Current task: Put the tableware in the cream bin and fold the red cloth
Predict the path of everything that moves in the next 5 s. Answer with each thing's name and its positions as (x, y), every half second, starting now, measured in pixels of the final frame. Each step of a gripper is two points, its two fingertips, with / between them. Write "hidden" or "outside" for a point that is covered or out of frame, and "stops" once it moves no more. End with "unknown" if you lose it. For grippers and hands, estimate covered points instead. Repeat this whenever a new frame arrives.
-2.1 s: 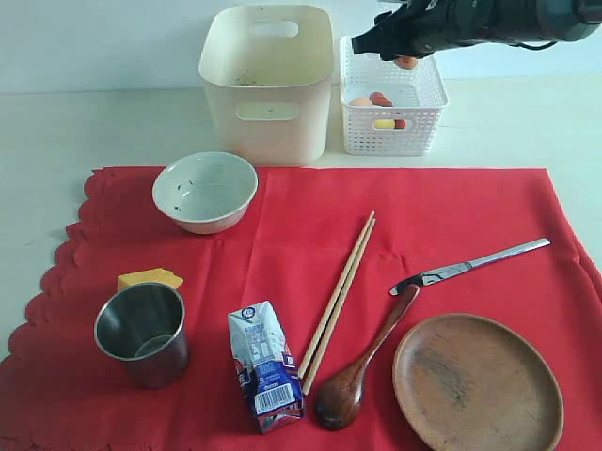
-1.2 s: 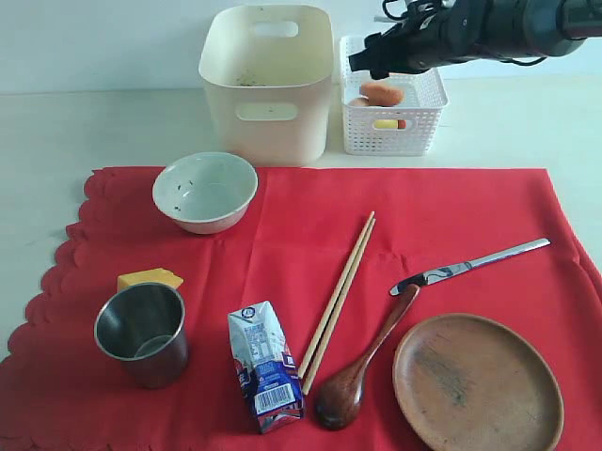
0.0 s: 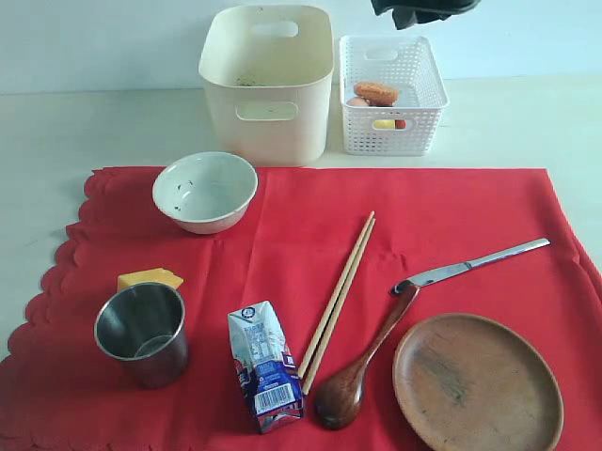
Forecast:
blue and white milk carton: (265, 366) (265, 366) (265, 366) (265, 366) (265, 366) (266, 366) (269, 366) (269, 364) (262, 350) (255, 337) (299, 256)
robot's right gripper: (395, 22)/(415, 16) (392, 7)/(394, 7) (300, 105)/(301, 104) (263, 211)/(264, 210) (238, 298)/(240, 295) (199, 336)/(258, 282) (230, 366)/(291, 312) (233, 371)/(278, 336) (229, 373)/(274, 340) (210, 343)/(259, 312) (247, 246)/(292, 217)

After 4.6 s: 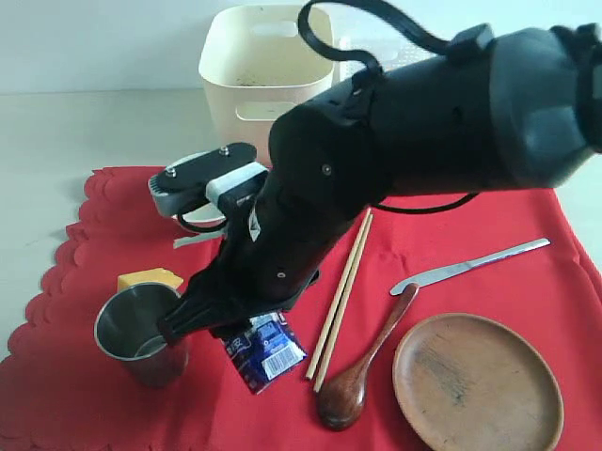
blue and white milk carton: (254, 335) (310, 236) (370, 146) (386, 75) (398, 58) (406, 70) (406, 101) stops
robot's right gripper: (208, 330)/(258, 298) (264, 224)/(309, 200) (334, 127)/(378, 115) (365, 45)/(407, 41) (377, 37)/(414, 34) (386, 48)/(423, 45) (378, 49)/(433, 45) outside (342, 8)/(378, 2) (164, 105)/(200, 84) (91, 235)/(126, 201)

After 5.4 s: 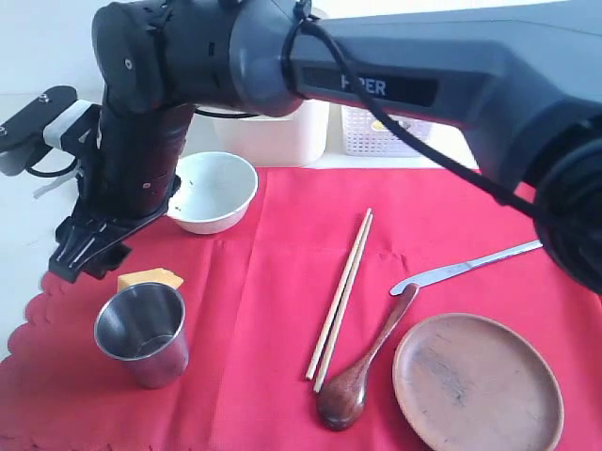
robot's right gripper: (92, 272)/(134, 222) (95, 281)/(137, 232) (69, 280)/(118, 234) (93, 297)/(142, 256) (103, 301)/(152, 261) (114, 305)/(153, 272) (114, 303)/(152, 271) (102, 248)/(105, 245) (104, 306)/(156, 256) (114, 315)/(159, 270) (109, 305)/(147, 269)

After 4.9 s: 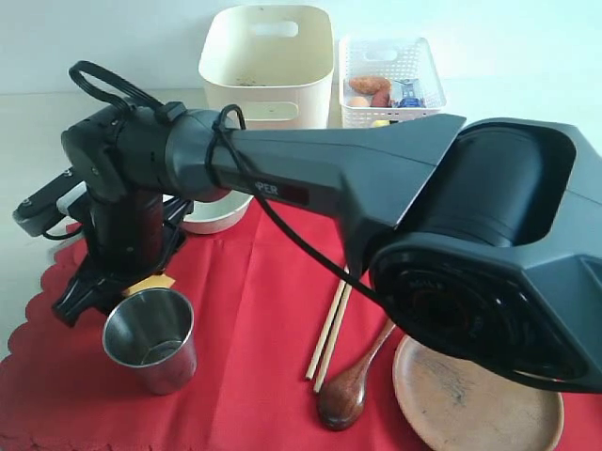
yellow cheese wedge: (141, 286) (138, 283) (137, 283) (137, 283) (137, 283) (137, 284) (137, 285) (134, 286) (108, 254) (223, 123) (344, 32)
robot's right gripper: (111, 314)/(155, 271) (101, 253)/(102, 252) (90, 297)/(110, 252) (85, 303)/(82, 247) (125, 281)/(118, 231) (127, 307)/(115, 259) (129, 310)/(117, 268) (127, 309)/(115, 269) (99, 266)/(94, 223) (197, 111)/(213, 78) (331, 18)/outside

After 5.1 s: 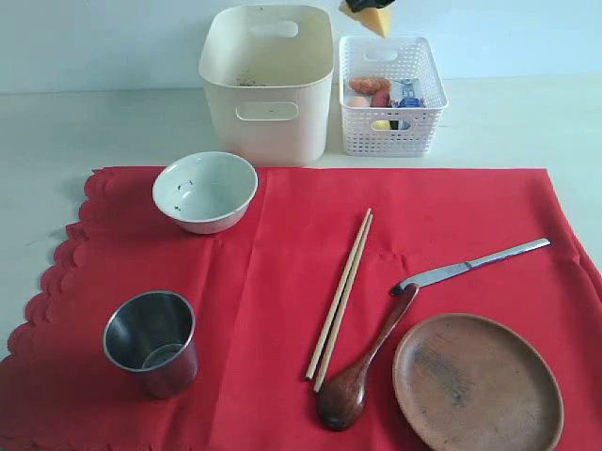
yellow cheese wedge: (368, 16) (382, 66) (374, 90) (369, 96) (369, 96) (369, 96) (369, 96) hidden hidden hidden (369, 96)
white bowl: (205, 192) (205, 192) (205, 192) (205, 192) (205, 192) (205, 192) (205, 192) (205, 192) (204, 194) (200, 193) (189, 150)
robot's right gripper: (351, 5)/outside (368, 50)/(398, 45) (353, 58)/(407, 59) outside outside (327, 114)/(328, 114) (220, 138)/(252, 135) (209, 156)/(263, 147) (242, 195)/(253, 194) (242, 197)/(246, 196) (230, 142)/(234, 142)

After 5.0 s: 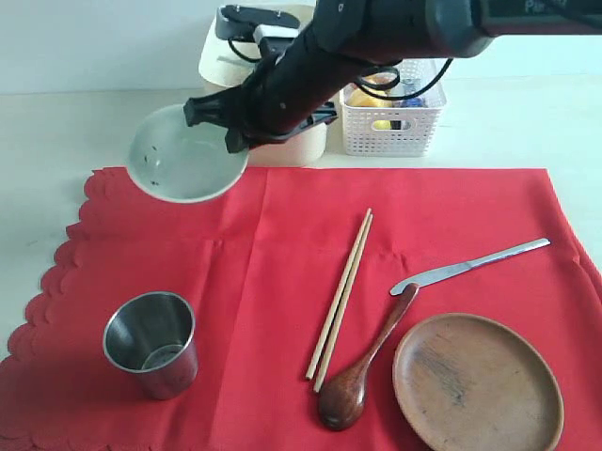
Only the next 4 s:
white bowl: (187, 153) (214, 102) (241, 51) (264, 45) (285, 92) hidden hidden hidden hidden
robot's right gripper: (231, 148)/(235, 148) (243, 21)/(247, 21) outside (292, 9)/(305, 11) outside/(324, 8) outside (283, 33)/(327, 23) (187, 157)/(229, 129) (116, 274)/(159, 228)

